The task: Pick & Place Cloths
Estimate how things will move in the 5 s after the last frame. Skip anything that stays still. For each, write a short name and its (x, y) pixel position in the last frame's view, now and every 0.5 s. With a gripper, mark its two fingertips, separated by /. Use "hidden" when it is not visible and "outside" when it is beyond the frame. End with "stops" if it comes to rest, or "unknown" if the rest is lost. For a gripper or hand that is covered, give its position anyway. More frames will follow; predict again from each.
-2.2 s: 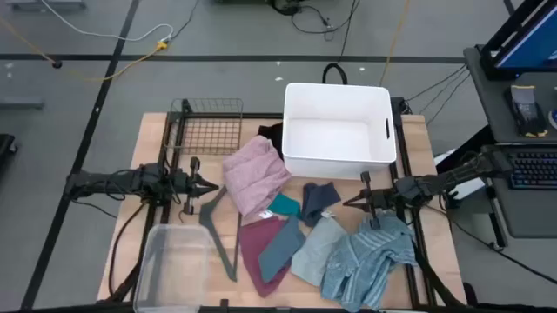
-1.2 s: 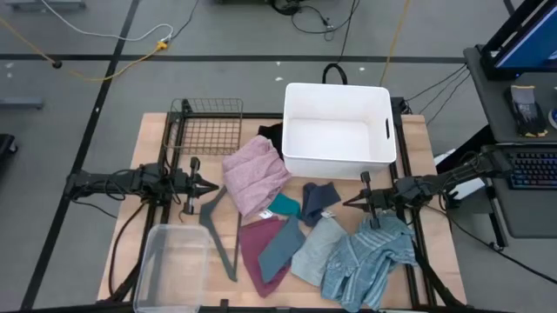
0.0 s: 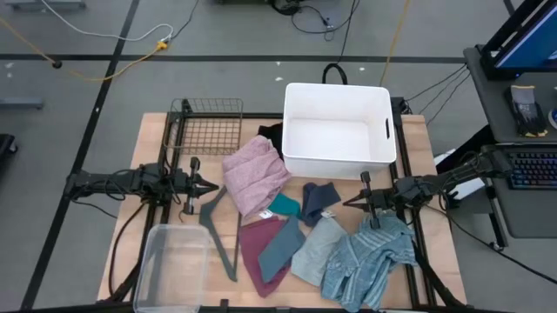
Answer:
robot's left gripper: (219, 188)/(219, 190) (219, 188)/(219, 190) (219, 188)/(219, 190) (216, 171)/(216, 172) (208, 154)/(208, 155) (205, 149)/(204, 150) (234, 156)/(234, 157) (244, 160)/(244, 161) (255, 174)/(255, 175) (251, 184)/(251, 185) (252, 180)/(253, 182)

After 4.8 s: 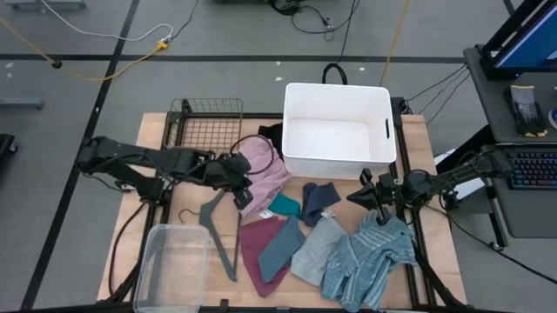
pink shirt: (255, 174) (255, 174) (255, 174) (255, 174) (255, 174) (255, 174) (255, 174) (255, 174) (252, 175) (252, 178) (237, 168)
robot's left gripper: (252, 182)/(252, 183) (251, 177)/(255, 183) (250, 172)/(260, 186) (254, 180)/(261, 196) (256, 184)/(261, 200) (250, 184)/(257, 199) (248, 192)/(255, 206) (251, 198)/(252, 199) (248, 196)/(248, 197) (242, 177)/(242, 177) (230, 146)/(230, 146)

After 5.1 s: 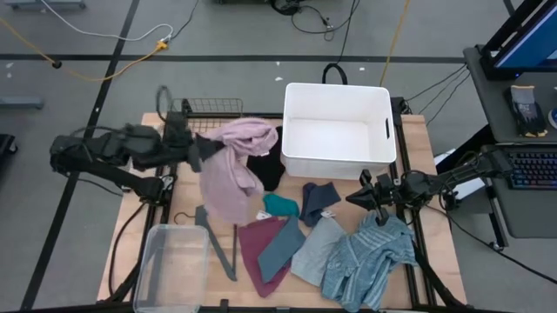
pink shirt: (234, 166) (238, 163) (241, 160) (253, 161) (269, 166) (269, 163) (268, 165) (264, 169) (252, 182) (256, 173) (264, 176)
robot's left gripper: (227, 139)/(227, 139) (205, 127)/(205, 127) (213, 131)/(213, 131) (228, 137)/(228, 137) (253, 149)/(253, 149) (254, 144)/(253, 144) (253, 144)/(253, 144) (253, 151)/(253, 151) (229, 168)/(229, 168) (242, 159)/(242, 159) (266, 161)/(266, 161)
robot's right gripper: (346, 199)/(346, 199) (351, 188)/(351, 187) (362, 180)/(362, 180) (363, 178)/(363, 178) (366, 176)/(366, 176) (372, 174)/(372, 174) (350, 177)/(350, 176) (321, 189)/(321, 176) (305, 187)/(309, 163) (301, 194)/(304, 167) (299, 187)/(303, 160)

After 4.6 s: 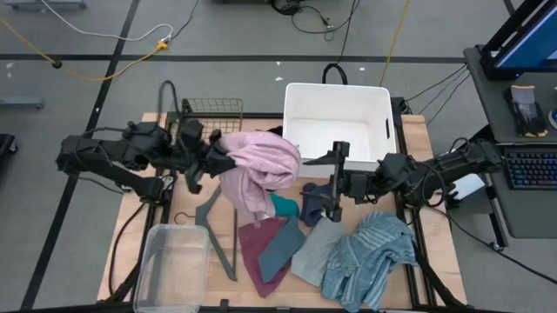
pink shirt: (258, 170) (266, 177) (273, 184) (276, 184) (280, 182) (287, 174) (310, 147) (345, 109) (338, 81) (322, 81) (317, 94)
robot's left gripper: (247, 160)/(246, 160) (268, 161)/(268, 161) (286, 169)/(286, 169) (288, 175)/(288, 175) (285, 182)/(284, 183) (267, 163)/(266, 164) (246, 149)/(246, 151) (245, 154)/(245, 155) (247, 167)/(246, 168) (245, 170)/(245, 171) (244, 172)/(244, 173)
robot's right gripper: (301, 191)/(304, 164) (299, 187)/(302, 160) (287, 192)/(288, 165) (286, 172)/(289, 155) (288, 169)/(289, 166) (312, 156)/(313, 153) (351, 133)/(352, 129) (392, 80)/(393, 76) (372, 45)/(374, 43) (345, 51)/(347, 49) (341, 64)/(344, 63)

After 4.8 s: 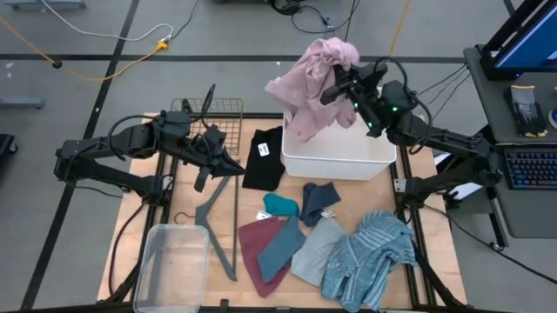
pink shirt: (315, 89) (321, 103) (326, 117) (331, 128) (331, 130) stops
robot's left gripper: (245, 171)/(244, 172) (244, 172)/(244, 174) (244, 172)/(244, 174) (244, 173)/(244, 174) (244, 173)/(244, 174) (243, 175)/(243, 176) (243, 176)/(242, 178) (233, 184)/(233, 185) (228, 179)/(228, 181) stops
robot's right gripper: (336, 60)/(339, 59) (342, 75)/(345, 74) (335, 86)/(338, 85) (345, 109)/(347, 108) (344, 127)/(349, 126) (342, 128)/(352, 124) (339, 127)/(354, 119) (343, 114)/(357, 105) (341, 152)/(344, 141) (338, 178)/(338, 170) (344, 194)/(343, 194)

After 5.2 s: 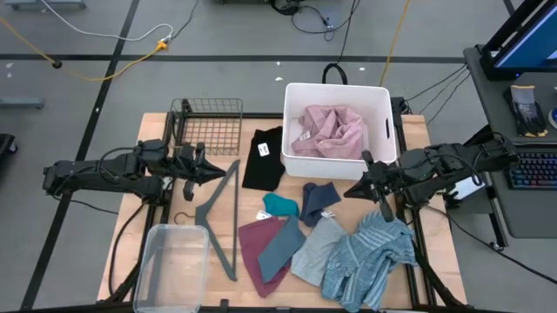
robot's left gripper: (226, 173)/(226, 174) (220, 163)/(219, 165) (230, 162)/(230, 163) (253, 179)/(253, 180) (262, 203)/(262, 204) (270, 225)/(270, 226) (281, 240)/(281, 241) (290, 254)/(291, 254) (291, 255)/(291, 256) (288, 248)/(290, 250) (283, 242)/(291, 252)
robot's right gripper: (344, 195)/(344, 195) (344, 194)/(344, 194) (343, 192)/(343, 192) (343, 191)/(343, 191) (355, 187)/(355, 187) (363, 184)/(363, 184) (371, 184)/(371, 184) stops

